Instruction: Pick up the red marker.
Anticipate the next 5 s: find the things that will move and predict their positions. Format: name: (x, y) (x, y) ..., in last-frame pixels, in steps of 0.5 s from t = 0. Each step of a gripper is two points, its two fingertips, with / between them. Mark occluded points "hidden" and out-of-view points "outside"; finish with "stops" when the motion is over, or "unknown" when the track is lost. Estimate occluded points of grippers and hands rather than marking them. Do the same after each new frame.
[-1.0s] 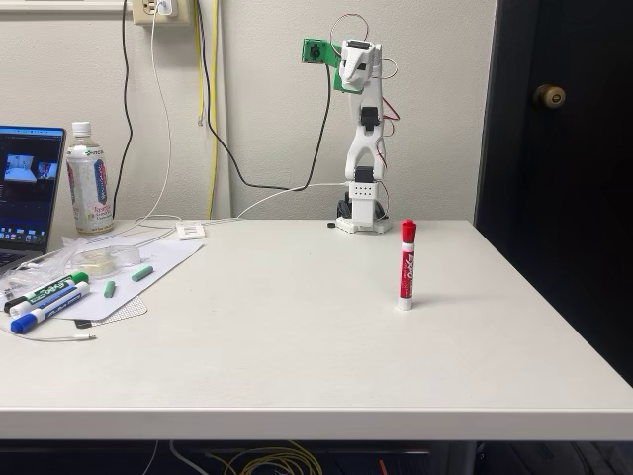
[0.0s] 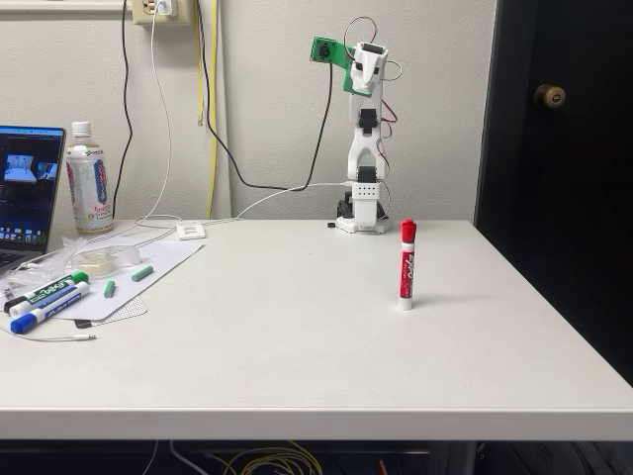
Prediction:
white robot gripper: (365, 88)/(366, 82) (367, 128)/(369, 124) (369, 168)/(372, 166) (373, 196)/(377, 194) (382, 212)/(387, 210) (386, 231)/(398, 228) (392, 241)/(417, 238) (397, 265)/(426, 260) (392, 269)/(424, 264) (387, 272)/(421, 267) (393, 276)/(423, 272)

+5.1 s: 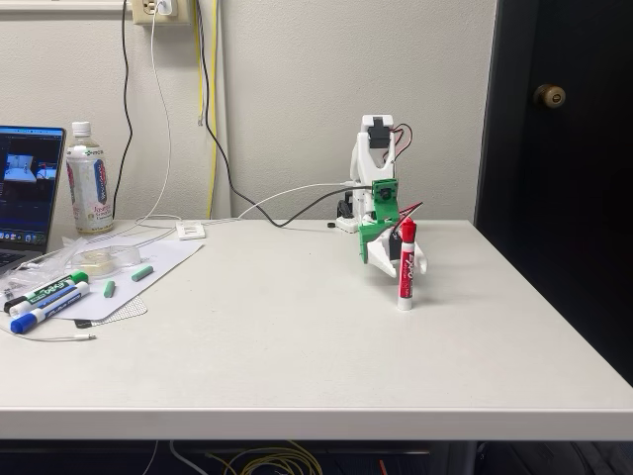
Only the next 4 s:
red marker: (407, 265) (402, 263) (402, 263) (400, 262) (387, 222) (371, 168) (355, 137) (366, 137) (378, 128)
white robot gripper: (394, 276)/(423, 272) (396, 277)/(411, 274) (397, 277)/(410, 274) (397, 276)/(410, 272) (386, 235)/(396, 228) (371, 179)/(378, 170) (358, 145)/(360, 135) (370, 146)/(372, 135) (383, 136)/(385, 127)

